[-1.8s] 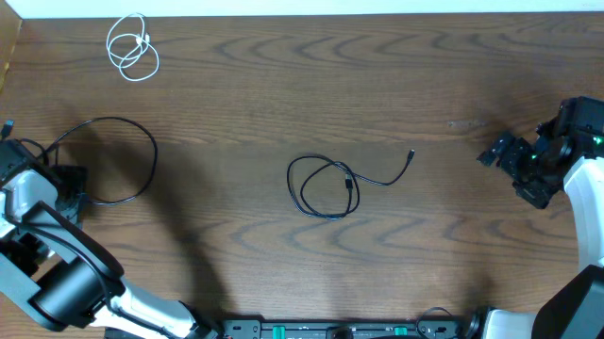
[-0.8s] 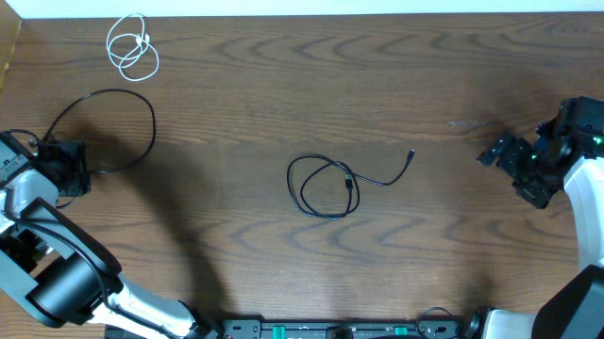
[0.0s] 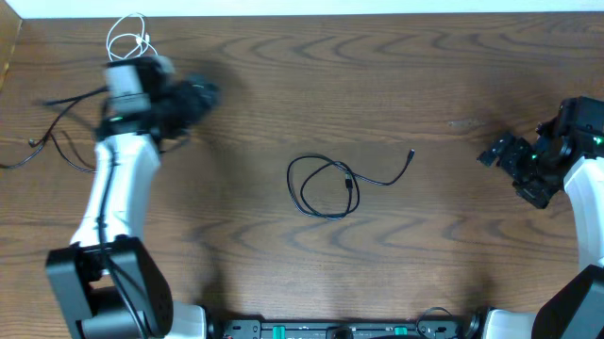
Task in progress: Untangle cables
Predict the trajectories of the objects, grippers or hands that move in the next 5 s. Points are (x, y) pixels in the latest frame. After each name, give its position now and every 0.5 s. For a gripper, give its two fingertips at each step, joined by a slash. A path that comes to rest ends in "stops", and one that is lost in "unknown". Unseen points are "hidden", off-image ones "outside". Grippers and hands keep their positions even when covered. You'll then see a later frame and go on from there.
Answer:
black coiled USB cable: (342, 185) (342, 185) (342, 185) (342, 185) (322, 178) (229, 143) hidden hidden hidden (38, 209) (38, 209)
robot's left gripper: (195, 109)/(222, 88) (280, 155)/(317, 155) (278, 171)/(311, 175) (292, 179)/(302, 181) (292, 175)/(294, 176) (180, 119)/(182, 118) (37, 111)/(39, 110) outside outside outside (2, 224)/(6, 193)

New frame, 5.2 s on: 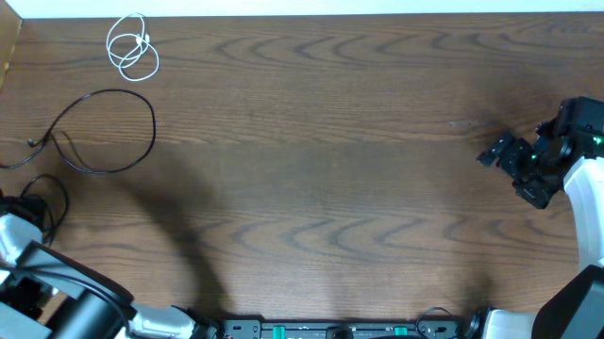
black coiled USB cable: (38, 209) (38, 209) (38, 207) (42, 211) (47, 215) (51, 218) (53, 218) (55, 217) (60, 221) (64, 231) (64, 234)
robot's left gripper: (15, 248)/(22, 214) (23, 255)/(29, 230) (34, 246)/(39, 231) (37, 255)/(42, 246) (36, 264)/(45, 254) (42, 245)/(58, 233) (35, 241)/(61, 215) (53, 228)/(67, 210) (71, 234)/(81, 224) (40, 257)/(72, 223) (26, 280)/(44, 238)

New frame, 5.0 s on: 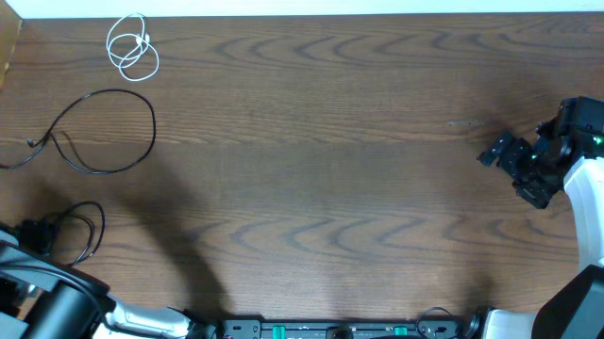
black coiled USB cable: (64, 234) (64, 234) (65, 234) (63, 226) (65, 217) stops
robot's left gripper: (26, 280)/(44, 238) (39, 282)/(49, 244) (36, 269)/(43, 252) (31, 252)/(33, 250) (37, 233)/(38, 232) (26, 231)/(56, 215) outside/(15, 168) (96, 96)/(145, 88) (187, 76)/(246, 102) (198, 161)/(252, 186) (202, 192)/(252, 215)

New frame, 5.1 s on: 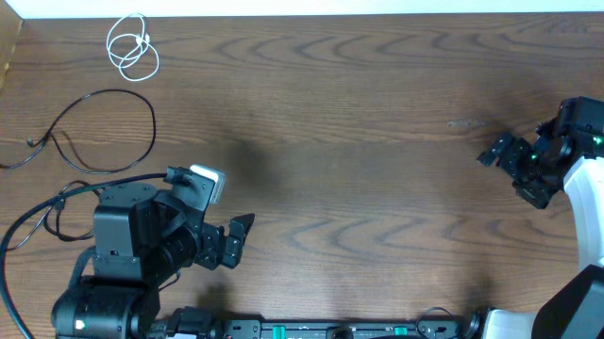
robot's left gripper: (202, 192)/(252, 215) (202, 184)/(254, 205) (181, 182)/(232, 188) (170, 186)/(220, 186) (183, 188)/(232, 191) stops
robot's right gripper: (482, 157)/(517, 188) (482, 157)/(517, 188) (482, 157)/(517, 188) (482, 157)/(517, 188) (482, 157)/(517, 188) (482, 157)/(517, 188) (482, 157)/(517, 188) (482, 157)/(517, 188) (482, 157)/(517, 188) (482, 157)/(517, 188) (470, 140)/(511, 159)

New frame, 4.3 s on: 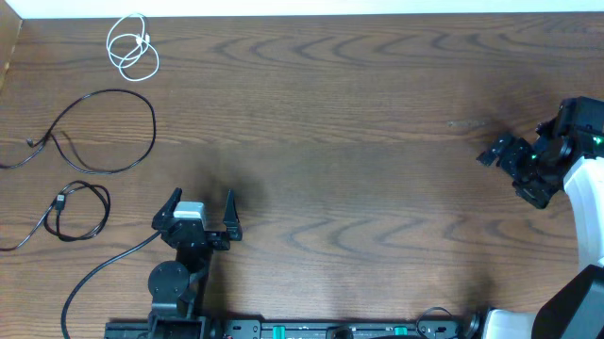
robot's right gripper: (482, 157)/(517, 188) (485, 151)/(521, 180) (447, 145)/(497, 142) (453, 175)/(509, 165) (460, 183)/(517, 178) (460, 188)/(514, 187) (459, 189)/(513, 189) (461, 188)/(514, 190) (461, 188)/(514, 189) (458, 189)/(511, 189) (456, 189)/(509, 189)

